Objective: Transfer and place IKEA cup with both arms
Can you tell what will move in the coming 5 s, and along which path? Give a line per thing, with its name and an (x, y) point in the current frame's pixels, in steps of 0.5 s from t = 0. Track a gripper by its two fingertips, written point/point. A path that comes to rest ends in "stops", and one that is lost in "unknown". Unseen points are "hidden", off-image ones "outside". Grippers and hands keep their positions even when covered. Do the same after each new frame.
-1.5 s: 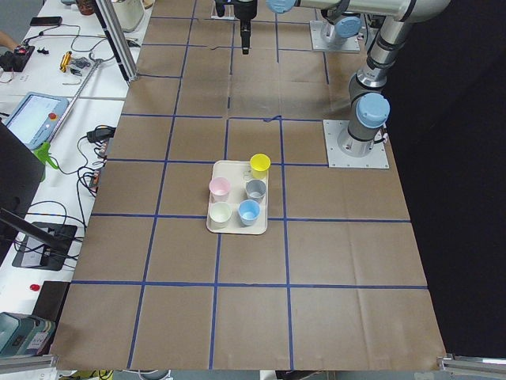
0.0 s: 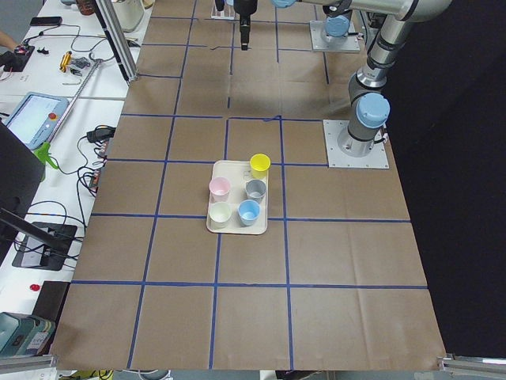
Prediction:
robot's left gripper: (245, 50)/(245, 34) (245, 50)/(245, 33) (245, 49)/(245, 33) (245, 49)/(245, 33) (245, 49)/(245, 33) (245, 48)/(245, 32) (246, 48)/(246, 31) (248, 47)/(248, 29) (249, 48)/(250, 31) (249, 54)/(252, 36) (257, 60)/(259, 37)

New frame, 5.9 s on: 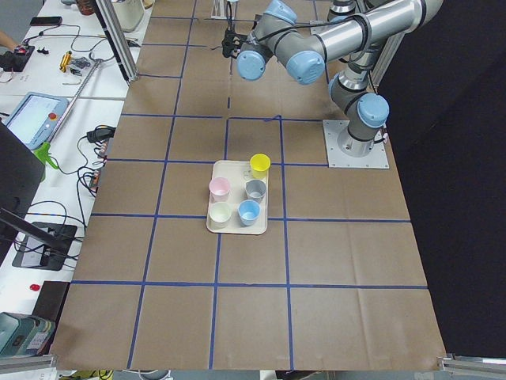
robot's left gripper: (254, 49)/(259, 23) (245, 35)/(245, 9) (244, 20)/outside (240, 16)/outside (239, 12)/outside (237, 8)/outside (238, 2)/outside outside outside outside outside
robot's right gripper: outside outside/(238, 4) outside/(239, 5) outside/(239, 5) outside/(239, 5) outside/(239, 5) outside/(239, 5) outside/(239, 5) outside/(239, 5) outside/(237, 2) outside

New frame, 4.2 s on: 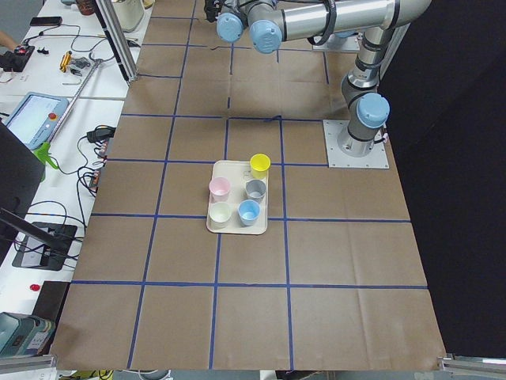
light blue cup: hidden hidden hidden (242, 53) (231, 85) (228, 115) (226, 145) (227, 156) (230, 161) (233, 166) (233, 167)
robot's left gripper: outside outside (241, 8)/(241, 7) (245, 43)/(245, 42) (233, 76)/(233, 75) (225, 112)/(225, 111) (226, 140)/(226, 139) (228, 152)/(228, 151) (232, 159)/(231, 158) (232, 161)/(231, 157) (229, 162)/(229, 152)
robot's right gripper: outside/(239, 5) outside outside outside outside stops

